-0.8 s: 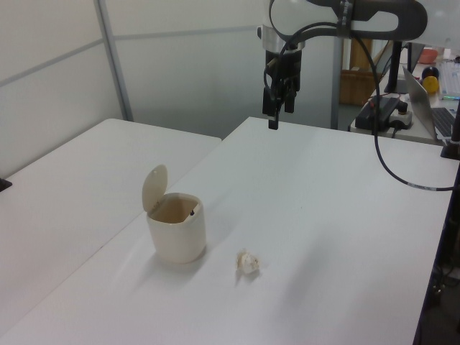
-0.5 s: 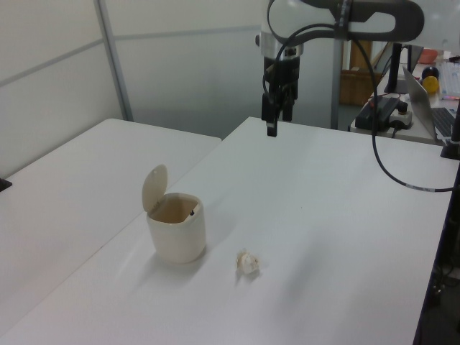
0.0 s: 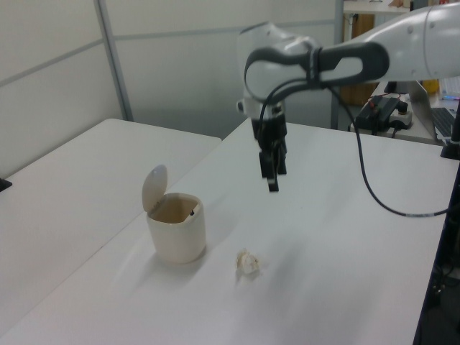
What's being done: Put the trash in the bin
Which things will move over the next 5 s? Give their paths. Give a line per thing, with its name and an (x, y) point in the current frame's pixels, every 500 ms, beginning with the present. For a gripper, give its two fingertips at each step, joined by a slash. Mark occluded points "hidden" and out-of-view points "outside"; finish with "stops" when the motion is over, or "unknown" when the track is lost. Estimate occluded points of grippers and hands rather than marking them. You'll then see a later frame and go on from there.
crumpled white paper: (247, 262) (247, 262) (247, 262) (247, 262) (241, 249) (215, 207) hidden hidden hidden hidden hidden
gripper: (282, 175)/(274, 191) (265, 231)/(260, 251) (243, 249)/(240, 272) (243, 252)/(242, 270) (242, 252)/(241, 261) (217, 196)/(214, 204) (190, 189)/(182, 200) (205, 192)/(188, 209) (248, 164)/(232, 185) (263, 137)/(245, 156) (268, 138)/(250, 157)

